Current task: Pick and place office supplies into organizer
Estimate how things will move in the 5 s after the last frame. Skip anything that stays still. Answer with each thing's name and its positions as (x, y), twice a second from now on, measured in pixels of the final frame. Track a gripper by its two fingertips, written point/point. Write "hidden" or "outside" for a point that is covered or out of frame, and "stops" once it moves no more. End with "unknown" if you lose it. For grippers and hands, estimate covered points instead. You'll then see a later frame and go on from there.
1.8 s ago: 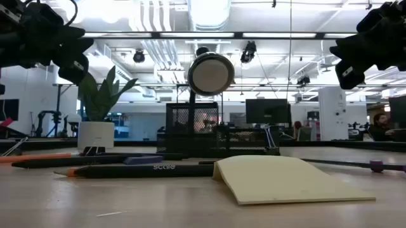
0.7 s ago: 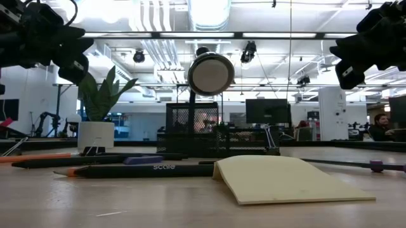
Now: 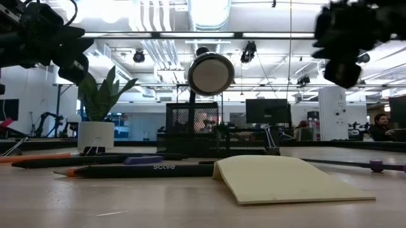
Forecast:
purple-handled scissors: (387, 167) (387, 167) (387, 167) (388, 167) (390, 167) (386, 165) (375, 160) (364, 154) (305, 103) (243, 57) (218, 75)
robot's right gripper: (310, 49)/(309, 56) (396, 106)/(400, 118) outside outside outside outside outside outside (296, 72)/(294, 70) (263, 50)/(260, 48) (233, 62)/(230, 60)

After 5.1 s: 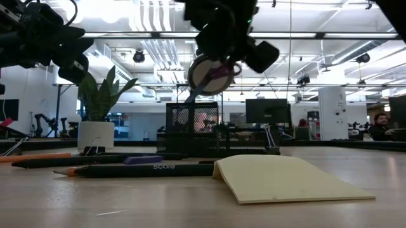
purple-handled scissors: (213, 79) (199, 94) (199, 101) stops
black binder clip: (271, 146) (270, 146) (270, 146) (270, 146) (270, 146) (270, 146) (270, 146) (270, 146) (271, 146) (274, 143) (248, 123)
black mesh desk organizer: (216, 133) (204, 133) stops
robot's right gripper: (226, 67)/(223, 65) (214, 71)/(208, 65) (210, 59)/(208, 50) (228, 73)/(228, 74) (283, 90)/(287, 93) (296, 136)/(297, 135) (272, 140)/(277, 140) (264, 140)/(269, 141) (264, 140)/(267, 141) (268, 142)/(268, 142) (240, 102)/(240, 102)

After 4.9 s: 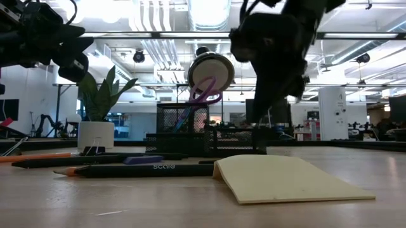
black binder clip: (265, 130) (180, 94) (161, 119) (161, 136) (162, 146) stops
robot's left gripper: (90, 43)/(83, 37) (90, 43)/(83, 37) (90, 43)/(83, 37) (90, 43)/(83, 37) (90, 43)/(83, 37) (88, 11)/(81, 5) outside outside outside (104, 65)/(101, 59) (112, 111)/(109, 104)
robot's right gripper: (254, 118)/(254, 118) (171, 86)/(171, 86) (154, 109)/(154, 109) (155, 115)/(159, 115) (130, 76)/(140, 79) (154, 49)/(161, 54) (202, 31)/(208, 37) outside (165, 16)/(166, 20) (228, 39)/(230, 42) (270, 43)/(271, 50)

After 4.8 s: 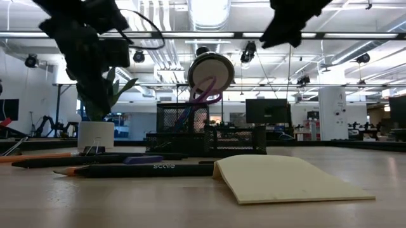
black binder clip: (94, 149) (94, 149) (94, 149) (94, 149) (99, 139) (139, 109) (175, 125) (181, 144) stops
robot's left gripper: (110, 106)/(108, 99) (112, 119)/(110, 114) (101, 140)/(97, 137) (100, 141)/(96, 138) (96, 140)/(96, 140) (145, 87)/(145, 87) (176, 113)/(176, 113) (183, 105)/(183, 103) (68, 89)/(58, 83) (29, 122)/(19, 119) (32, 138)/(22, 135)
robot's right gripper: (261, 41)/(263, 47) (274, 57)/(275, 63) (273, 62)/(275, 66) (273, 62)/(275, 66) (273, 62)/(275, 66) (273, 63)/(275, 66) (273, 63)/(276, 66) (273, 63)/(276, 66) (273, 63)/(275, 66) (272, 69)/(274, 71) (271, 74)/(273, 76)

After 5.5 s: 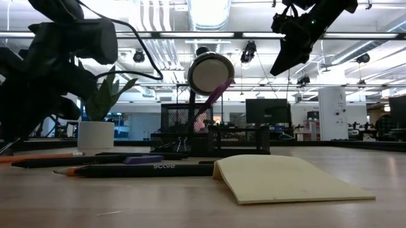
black binder clip: (4, 150) (46, 150) (48, 150) (49, 149) (49, 149) (46, 149) (74, 134) (144, 118) (179, 132) (178, 136) (178, 136)
robot's left gripper: (19, 139)/(15, 138) (69, 111)/(69, 111) (95, 113)/(95, 113) (76, 130)/(68, 126) (64, 139)/(56, 135) (56, 141)/(55, 140) (69, 128)/(69, 128) (157, 87)/(157, 87) (195, 105)/(195, 105) (152, 97)/(152, 94) (161, 92)/(163, 87)
robot's right gripper: (271, 74)/(273, 76) (271, 74)/(273, 75) (270, 73)/(272, 74) (272, 74)/(274, 76) (272, 74)/(274, 76) (272, 74)/(274, 76) (272, 74)/(274, 76) (276, 53)/(278, 54) (286, 58)/(289, 59) (287, 60)/(290, 61) (282, 65)/(285, 67)

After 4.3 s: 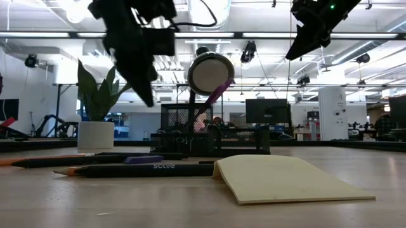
purple eraser: (143, 160) (143, 160) (143, 160) (143, 160) (143, 160) (143, 160) (143, 159) (142, 157) (141, 155) (151, 133) (168, 109)
robot's left gripper: (154, 101)/(154, 100) (146, 99)/(147, 95) (169, 86)/(175, 79) (167, 116)/(176, 111) (156, 131)/(163, 128) (150, 143)/(157, 143) (150, 154)/(157, 154) (153, 149)/(160, 150) (148, 160)/(155, 161) (143, 163)/(144, 163) (190, 94)/(190, 94)
robot's right gripper: (287, 59)/(289, 60) (284, 64)/(287, 66) (284, 66)/(286, 68) (302, 60)/(302, 62) (302, 63)/(301, 65) (296, 62)/(296, 64) stops

